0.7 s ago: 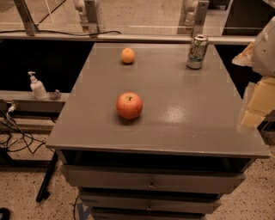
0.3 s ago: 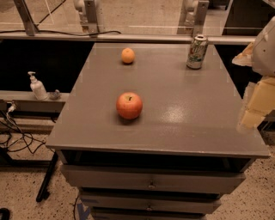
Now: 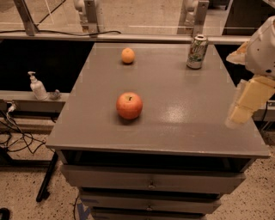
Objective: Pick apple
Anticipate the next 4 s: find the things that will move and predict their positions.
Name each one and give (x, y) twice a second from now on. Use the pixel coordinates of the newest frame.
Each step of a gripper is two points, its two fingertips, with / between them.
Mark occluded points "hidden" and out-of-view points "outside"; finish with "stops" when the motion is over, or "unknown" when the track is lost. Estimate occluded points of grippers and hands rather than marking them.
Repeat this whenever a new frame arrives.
red apple: (129, 106) (129, 106) (129, 106) (129, 106) (129, 106) (128, 104) (127, 102) (128, 99) (131, 95)
robot gripper: (230, 124)/(227, 59) (199, 125)/(199, 64) (177, 125)/(179, 68) (159, 125)/(162, 73) (142, 125)/(145, 77) (135, 121)/(138, 83) (128, 117)/(131, 88) (125, 113)/(128, 91) (128, 108)/(131, 87)

